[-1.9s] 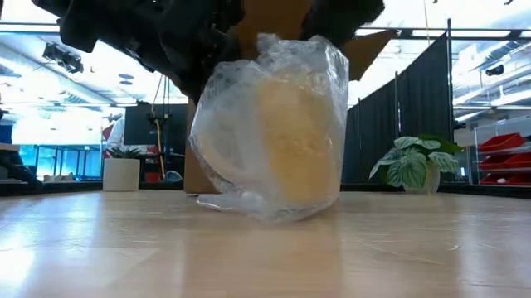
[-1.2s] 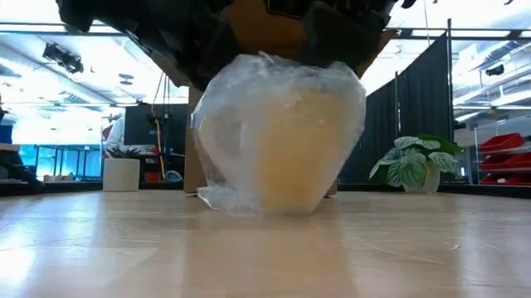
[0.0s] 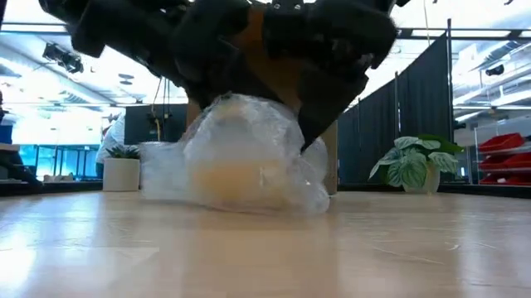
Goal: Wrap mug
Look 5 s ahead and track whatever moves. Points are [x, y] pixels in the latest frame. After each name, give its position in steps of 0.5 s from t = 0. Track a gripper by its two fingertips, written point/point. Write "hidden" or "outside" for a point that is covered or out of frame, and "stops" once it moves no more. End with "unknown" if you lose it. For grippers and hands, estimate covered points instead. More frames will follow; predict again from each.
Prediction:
yellow mug: [244, 157] [244, 159] [244, 162] [245, 164] [223, 164] [202, 165] [194, 164] stops
clear bubble wrap sheet: [240, 161] [228, 161] [217, 162] [206, 162] [202, 162] [197, 162] [192, 161] [192, 160] [194, 160] [191, 160] [186, 161]
left gripper: [270, 137]/[294, 118] [253, 136]/[272, 122] [236, 135]/[249, 126] [220, 134]/[227, 129] [213, 129]/[220, 124] [205, 124]/[212, 119] [191, 128]/[200, 119] [183, 133]/[193, 121] stops
right gripper: [300, 153]/[303, 152] [302, 155]/[306, 155] [305, 158]/[309, 158] [308, 160]/[313, 161] [277, 165]/[279, 163] [246, 169]/[246, 165] [238, 170]/[236, 165] [250, 166]/[247, 160] [288, 147]/[284, 141] [287, 148]/[284, 141] [242, 170]/[240, 164]

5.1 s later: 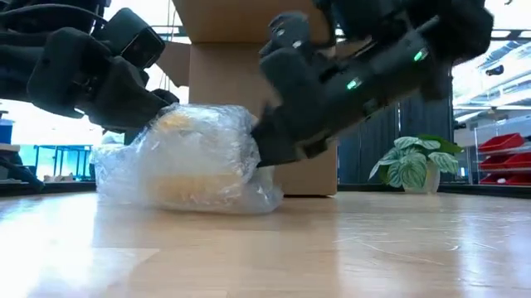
yellow mug: [194, 163] [194, 163] [191, 162] [194, 164] [197, 166] [191, 166] [194, 166] [194, 166] [188, 161] [182, 156] [185, 156]
clear bubble wrap sheet: [187, 161] [187, 161] [183, 160] [185, 161] [187, 162] [179, 163] [182, 162] [182, 162] [177, 160] [170, 156] [171, 157]
left gripper: [182, 134]/[193, 123] [182, 134]/[193, 123] [183, 132]/[193, 122] [190, 132]/[200, 123] [197, 132]/[207, 124] [196, 132]/[205, 125] [200, 130]/[210, 124] [202, 129]/[211, 123] [200, 124]/[209, 118] [197, 118]/[207, 112] [200, 118]/[209, 112]
right gripper: [243, 168]/[241, 162] [273, 206]/[269, 198] [253, 182]/[251, 176] [257, 174]/[255, 168] [261, 166]/[258, 160] [247, 174]/[244, 168] [263, 174]/[261, 168] [255, 166]/[252, 160] [248, 169]/[245, 163] [243, 175]/[241, 169] [260, 159]/[257, 154]

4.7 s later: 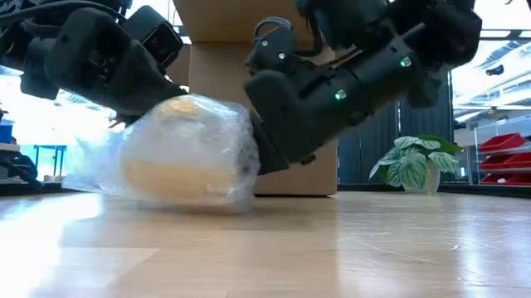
yellow mug: [179, 154] [188, 158] [197, 162] [203, 166] [198, 166] [192, 168] [189, 171] stops
clear bubble wrap sheet: [168, 155] [173, 158] [179, 161] [182, 164] [178, 164] [178, 165] [179, 165] [173, 165] [172, 165] [176, 164] [178, 164]
left gripper: [196, 115]/[206, 109] [202, 119]/[212, 114] [209, 124]/[218, 119] [213, 128]/[222, 123] [209, 128]/[219, 124] [209, 127]/[220, 124] [206, 126]/[220, 122] [204, 126]/[221, 121] [203, 126]/[219, 121] [206, 124]/[222, 120] [212, 123]/[224, 119]
right gripper: [241, 177]/[239, 171] [272, 148]/[269, 142] [302, 118]/[298, 112] [312, 111]/[309, 106] [258, 174]/[255, 168] [262, 148]/[258, 143] [282, 133]/[278, 128] [262, 141]/[259, 136] [239, 134]/[237, 128] [250, 86]/[246, 79] [262, 91]/[253, 76]

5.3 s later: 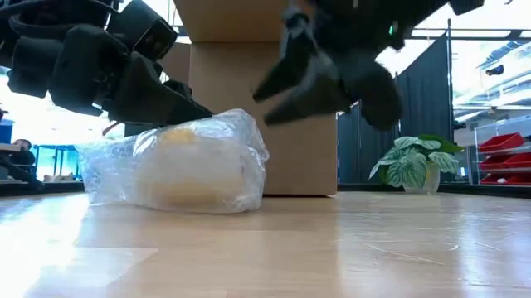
yellow mug: [189, 170] [189, 170] [188, 169] [183, 168] [186, 160] [199, 23] hidden hidden hidden hidden hidden
clear bubble wrap sheet: [178, 164] [178, 164] [180, 165] [179, 165] [190, 154] [187, 33] hidden hidden hidden hidden hidden
brown cardboard box: [261, 106] [261, 106] [261, 106] [261, 106] [261, 106] [261, 106] [261, 106] [261, 106] [261, 106] [277, 105] [289, 104]
left gripper: [214, 122]/[222, 119] [215, 121]/[223, 119] [216, 119]/[222, 118] [207, 114]/[213, 113] [212, 64]/[204, 36] [124, 95]/[131, 70] [130, 123]/[135, 108] [137, 151]/[139, 146] [148, 173]/[149, 169] [156, 139]/[161, 133] [158, 132]/[163, 126]
right gripper: [265, 122]/[253, 99] [242, 107]/[226, 74] [248, 130]/[228, 95] [217, 152]/[189, 106] [206, 124]/[199, 106] [212, 4]/[207, 0] outside outside outside outside outside

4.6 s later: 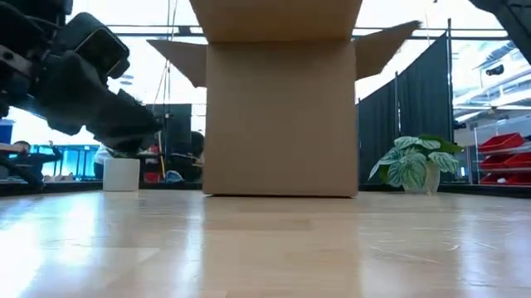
brown cardboard box: [280, 105] [291, 104] [301, 103] [309, 103] [309, 103] [296, 103] [231, 103] [203, 102] [200, 102] [201, 102] [213, 102]
left gripper: [158, 130]/[163, 123] [159, 133]/[163, 127] [159, 136]/[163, 130] [161, 138]/[164, 133] [163, 139]/[166, 135] [167, 141]/[170, 137] [179, 137]/[180, 130] [179, 107]/[181, 99] [128, 101]/[131, 97] [113, 124]/[116, 121] [129, 108]/[132, 103]
right gripper: outside outside outside outside outside [388, 70]/[390, 64] [346, 103]/[343, 97] [353, 87]/[348, 82] [382, 77]/[377, 72] [391, 76]/[386, 71] [395, 75]/[390, 71]

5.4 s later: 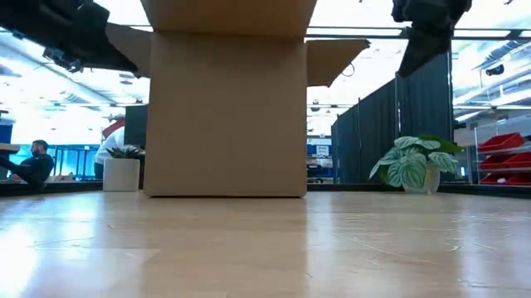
left gripper: [135, 73]/[138, 68] [145, 46]/[147, 40] [148, 47]/[149, 41] [152, 52]/[153, 46] [155, 56]/[157, 51] [159, 60]/[161, 56] [162, 63]/[163, 58] [164, 65]/[165, 60] [165, 64]/[166, 59] [165, 61]/[166, 56] [165, 58]/[166, 53]
right gripper: [402, 78]/[398, 74] [366, 61]/[365, 51] [381, 70]/[384, 60] [381, 73]/[383, 64] [380, 75]/[382, 68] [380, 78]/[381, 73] [381, 75]/[382, 70] stops

